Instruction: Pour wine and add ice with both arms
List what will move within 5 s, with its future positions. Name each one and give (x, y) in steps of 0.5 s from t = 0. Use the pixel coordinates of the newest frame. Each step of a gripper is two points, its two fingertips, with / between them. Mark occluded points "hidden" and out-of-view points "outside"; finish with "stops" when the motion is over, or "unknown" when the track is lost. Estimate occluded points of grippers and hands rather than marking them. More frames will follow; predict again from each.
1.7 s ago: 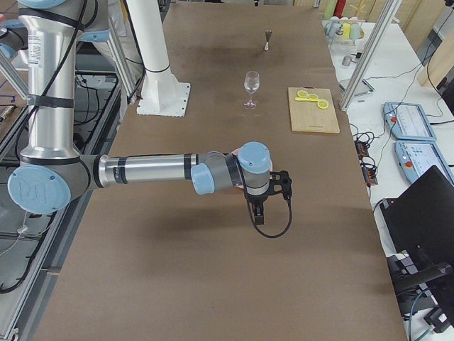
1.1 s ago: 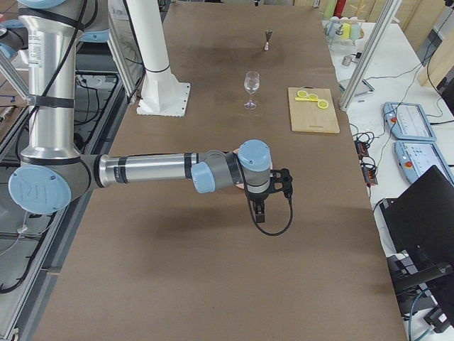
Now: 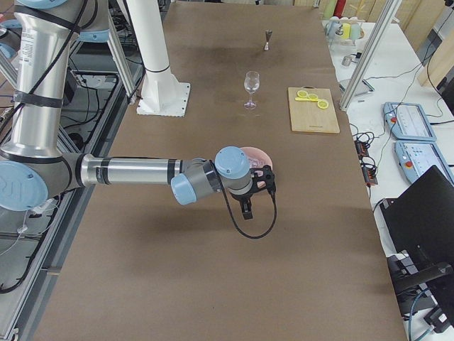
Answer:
robot's left gripper: (258, 0)/(256, 5) (263, 0)/(258, 5) (269, 5)/(263, 10) (269, 13)/(263, 18) (269, 17)/(263, 23) (267, 24)/(261, 30) (266, 30)/(260, 35) (268, 32)/(262, 38) (269, 34)/(263, 40) stops

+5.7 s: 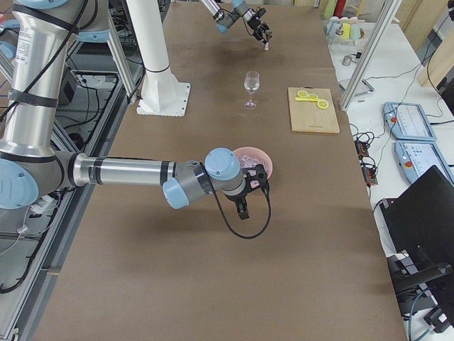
steel jigger: (267, 40) (267, 40) (267, 40) (267, 40) (267, 39) (269, 39) (273, 40) (272, 44) (270, 48) (269, 53) (265, 56)
robot's left gripper: (269, 38)/(264, 43) (269, 38)/(264, 44) (269, 39)/(264, 45) (268, 42)/(267, 44) (267, 44)/(266, 45) (268, 42)/(266, 43) (275, 45)/(273, 46) (279, 49)/(276, 50) (278, 50)/(275, 51) (270, 59)/(267, 60) (265, 65)/(261, 67)
robot's right gripper: (240, 190)/(246, 213) (240, 190)/(246, 213) (239, 190)/(245, 214) (236, 191)/(242, 215) (238, 190)/(244, 213) (240, 188)/(247, 211) (244, 186)/(251, 209) (245, 180)/(250, 203) (243, 182)/(246, 206) (245, 179)/(245, 203) (247, 172)/(247, 197)

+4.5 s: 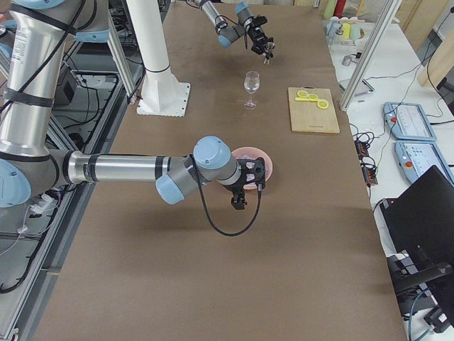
steel jigger: (269, 53) (265, 55) (261, 58) (259, 60) (261, 62) (262, 63) (263, 64) (265, 63) (267, 61) stops
robot's left gripper: (271, 58)/(267, 59) (265, 65)/(261, 67) (264, 65)/(261, 66) (262, 68)/(259, 70) (261, 71)/(258, 73) (265, 69)/(262, 71) (268, 67)/(265, 70) (270, 66)/(267, 69) (272, 64)/(270, 66) (275, 60)/(272, 63) (273, 60)/(271, 62)
robot's right gripper: (245, 179)/(245, 203) (247, 173)/(247, 197) (248, 171)/(247, 195) (247, 171)/(246, 195) (247, 171)/(246, 195) (247, 169)/(245, 193) stops

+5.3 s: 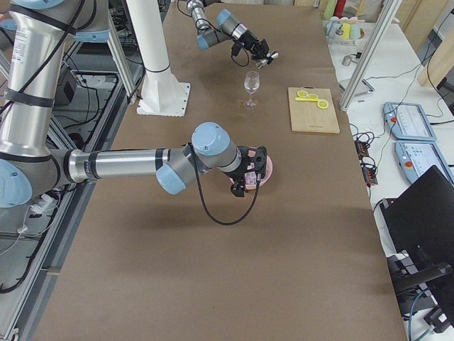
steel jigger: (267, 60) (272, 53) (276, 47) (281, 40) (284, 33) (288, 25) (288, 20) (288, 19) (287, 25) (286, 29) (285, 33)
robot's left gripper: (271, 62)/(269, 64) (273, 56)/(271, 59) (282, 47)/(280, 51) (284, 45)/(282, 48) (291, 39)/(289, 41) (289, 28)/(289, 29) (289, 19)/(289, 21) (288, 23)/(288, 24) (287, 27)/(287, 29) (286, 32)/(286, 34) (285, 34)/(285, 36)
robot's right gripper: (248, 166)/(246, 191) (249, 166)/(247, 190) (252, 164)/(250, 188) (255, 161)/(253, 185) (261, 154)/(258, 177) (260, 149)/(259, 171) (258, 146)/(257, 168) stops

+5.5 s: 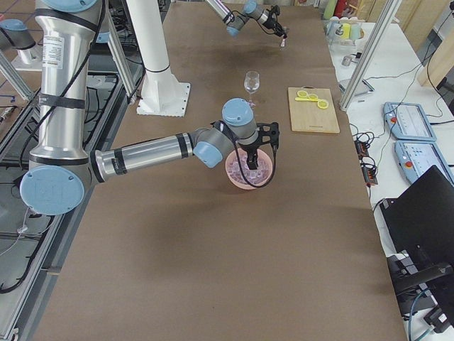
robot's left gripper: (284, 35)/(284, 38) (283, 35)/(283, 39) (275, 31)/(275, 38) (268, 27)/(267, 32) (268, 20)/(267, 24) stops
robot's right gripper: (256, 145)/(256, 166) (255, 143)/(255, 164) (255, 141)/(255, 163) (256, 142)/(255, 163) (249, 152)/(248, 170) (247, 158)/(247, 173) (248, 159)/(248, 171) (248, 162)/(248, 168) (249, 162)/(249, 162) (250, 161)/(250, 161) (250, 158)/(250, 166)

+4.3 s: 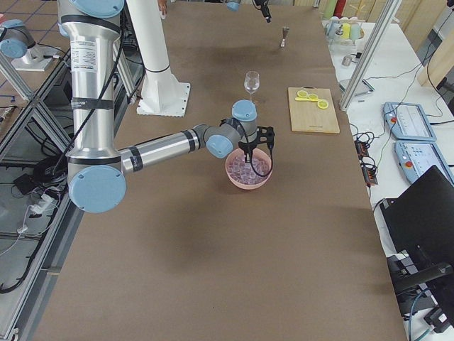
clear ice cube: (246, 169) (246, 169) (246, 169) (246, 169) (251, 140) (256, 108) (259, 85) (258, 77) (258, 70) hidden hidden
robot's left gripper: (268, 19)/(267, 22) (268, 19)/(267, 22) (268, 18)/(267, 22) (268, 18)/(267, 22) (268, 18)/(267, 22) (268, 18)/(267, 22) (268, 17)/(267, 21) (265, 16)/(265, 19) (265, 15)/(265, 18) (265, 14)/(265, 17) (269, 4)/(270, 8)
robot's right gripper: (250, 160)/(250, 160) (250, 159)/(250, 165) (248, 156)/(248, 171) (247, 161)/(247, 170) (248, 157)/(248, 161) (257, 112)/(257, 116) (263, 75)/(262, 79) (260, 66)/(259, 69) (257, 68)/(256, 71) (257, 64)/(253, 77) (266, 92)/(267, 107)

